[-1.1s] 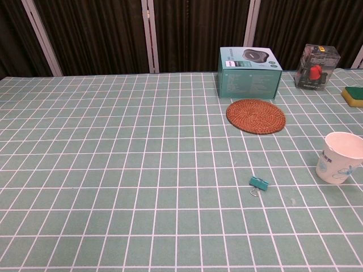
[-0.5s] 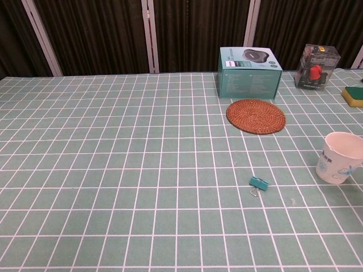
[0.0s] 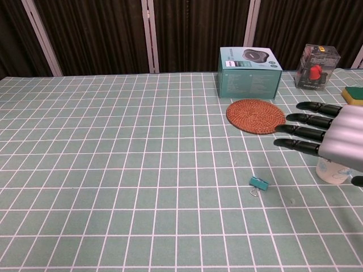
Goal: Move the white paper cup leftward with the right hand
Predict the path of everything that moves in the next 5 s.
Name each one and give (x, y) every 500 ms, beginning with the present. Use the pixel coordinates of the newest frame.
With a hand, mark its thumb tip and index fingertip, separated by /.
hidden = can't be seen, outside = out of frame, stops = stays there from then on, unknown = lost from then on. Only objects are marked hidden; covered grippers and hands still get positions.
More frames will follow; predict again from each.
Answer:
white paper cup with blue flowers: (340, 158) (344, 159) (349, 158) (334, 140) (308, 139) (310, 160) (318, 171) (322, 177) (322, 179) (315, 170) (295, 142)
right robot hand: (352, 181)/(274, 142) (359, 183)/(285, 155) (361, 178)/(299, 152) (343, 156)/(290, 127) (307, 155)/(269, 111) (317, 177)/(268, 126) (335, 185)/(272, 137) (340, 193)/(270, 152) (332, 199)/(265, 161) (320, 188)/(261, 152) (294, 158)/(255, 108)

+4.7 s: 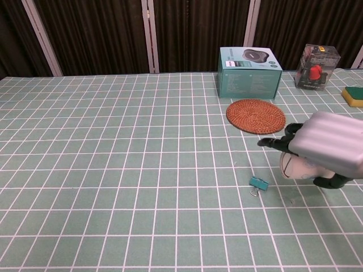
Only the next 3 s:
white paper cup with blue flowers: (310, 163) (285, 129) (255, 142) (243, 155) (254, 169) (259, 177) (257, 177)
right robot hand: (314, 181)/(258, 143) (280, 142)/(254, 84) (249, 154)/(228, 96) (237, 166)/(218, 109) (244, 182)/(220, 122) (257, 181)/(230, 114) outside

